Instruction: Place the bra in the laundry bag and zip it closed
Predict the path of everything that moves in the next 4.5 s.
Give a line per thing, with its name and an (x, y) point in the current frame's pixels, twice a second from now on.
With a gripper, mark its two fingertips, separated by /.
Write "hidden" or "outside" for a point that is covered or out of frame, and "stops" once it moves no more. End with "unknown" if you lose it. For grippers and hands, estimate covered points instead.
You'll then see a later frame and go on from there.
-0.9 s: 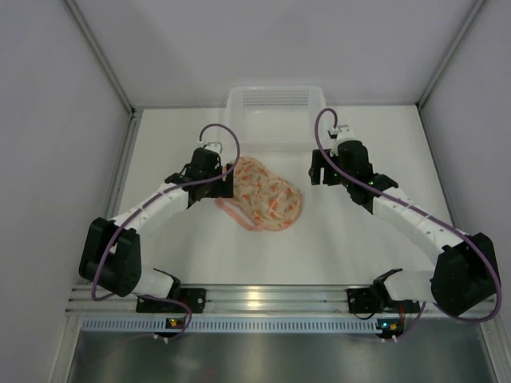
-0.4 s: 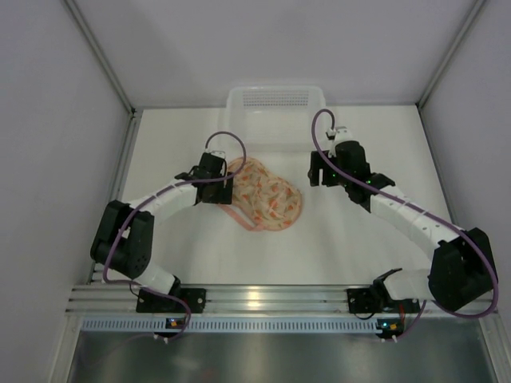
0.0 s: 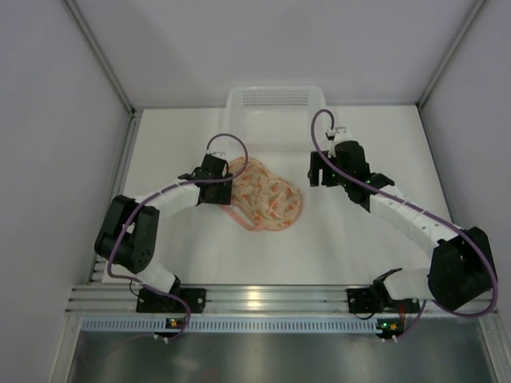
orange floral mesh laundry bag: (262, 194) (262, 194) (253, 188) (230, 161) (245, 108) (235, 103) (174, 115) (154, 132) (188, 157) (198, 176)
robot's left gripper: (207, 199)/(226, 201) (212, 196)/(217, 196) (214, 181)/(214, 181) (213, 132)/(213, 132) (232, 59)/(232, 59) (231, 56)/(231, 56) (151, 76)/(151, 76) (153, 102)/(153, 102) (187, 144)/(187, 144) (176, 173)/(200, 169)
robot's right gripper: (310, 174)/(330, 171) (309, 174)/(330, 171) (309, 174)/(330, 171) (312, 168)/(335, 168) (333, 156)/(356, 162) (342, 153)/(364, 160) (333, 160)/(354, 167) (331, 162)/(352, 168) (330, 165)/(351, 171) (325, 162)/(348, 168)

